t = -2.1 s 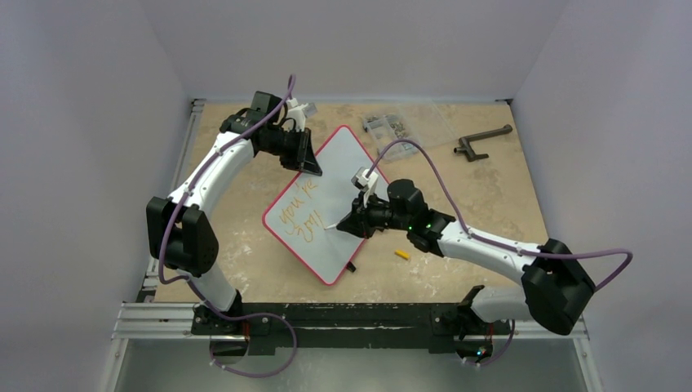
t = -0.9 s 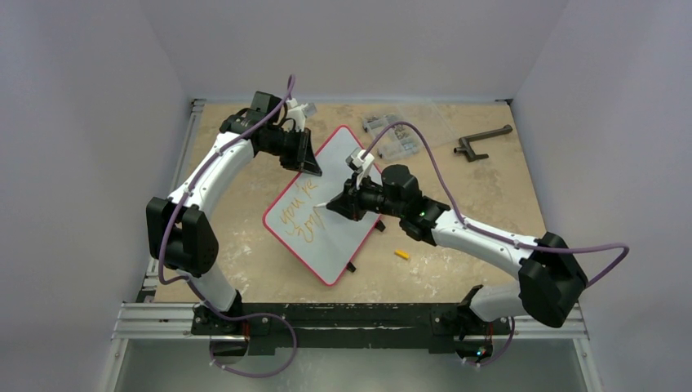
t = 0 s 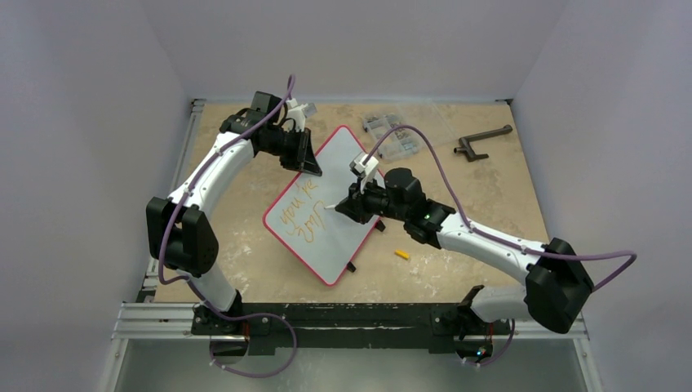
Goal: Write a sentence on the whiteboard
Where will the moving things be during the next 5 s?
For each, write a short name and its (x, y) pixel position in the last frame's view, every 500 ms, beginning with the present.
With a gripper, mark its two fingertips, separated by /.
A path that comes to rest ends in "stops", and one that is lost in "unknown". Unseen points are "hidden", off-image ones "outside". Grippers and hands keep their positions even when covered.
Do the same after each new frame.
white marker pen: (339, 207) (336, 217) (337, 202) (340, 195) (341, 196) (345, 205) (344, 195) stops
robot's right gripper: (337, 207)/(338, 206) (334, 216)/(334, 215) (335, 200)/(335, 200) (338, 194)/(339, 193) (339, 195)/(339, 195) (343, 205)/(343, 205) (342, 195)/(343, 195) (337, 190)/(337, 189) (335, 193)/(335, 192) (340, 189)/(340, 189) (339, 189)/(340, 189)

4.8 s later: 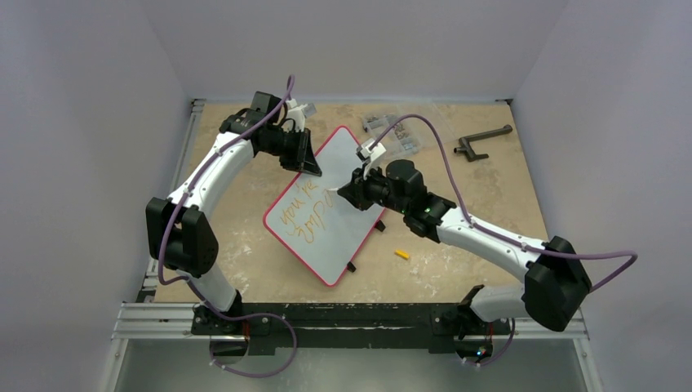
robot's right gripper: (340, 190)/(340, 190) (339, 189)/(339, 188) (344, 194)/(345, 194) (347, 199)/(347, 199) (340, 188)/(341, 188) (339, 184)/(340, 184) (350, 175)/(351, 174) (347, 182)/(347, 181) (345, 186)/(346, 186) (345, 186)/(346, 185) (349, 180)/(350, 180)

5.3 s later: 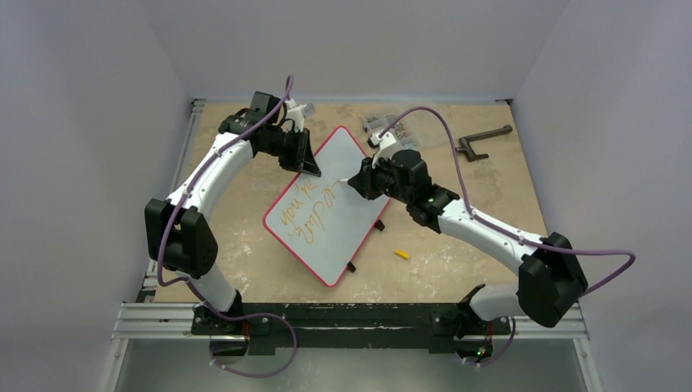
white marker pen: (353, 182) (348, 179) (345, 175) (349, 187) (353, 193) (358, 193) (367, 179) (376, 165) (373, 165) (362, 177) (360, 180)
robot's right gripper: (350, 181)/(350, 180) (346, 177)/(346, 176) (342, 173)/(342, 173) (346, 188)/(347, 187) (350, 194)/(351, 194) (355, 193)/(356, 192) (358, 168)/(359, 167) (375, 147)/(376, 146) (371, 165)/(372, 165) (358, 177)/(359, 176) (358, 179)/(359, 178)

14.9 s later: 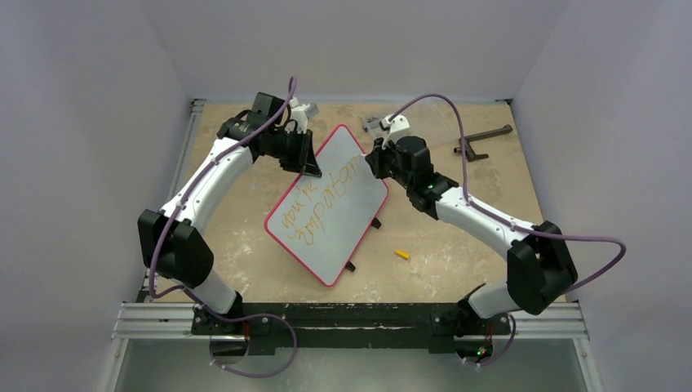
white marker pen: (371, 159) (369, 156) (368, 154) (367, 152) (370, 161) (373, 168) (374, 165) (375, 164) (381, 170) (371, 190) (355, 222)
robot's right gripper: (367, 157)/(368, 156) (369, 153)/(370, 153) (365, 148)/(366, 148) (363, 149)/(364, 149) (366, 156)/(367, 156) (370, 167)/(371, 167) (371, 164)/(372, 164) (372, 160)/(373, 160) (379, 167)/(380, 166) (369, 188)/(369, 188) (352, 223)/(352, 222)

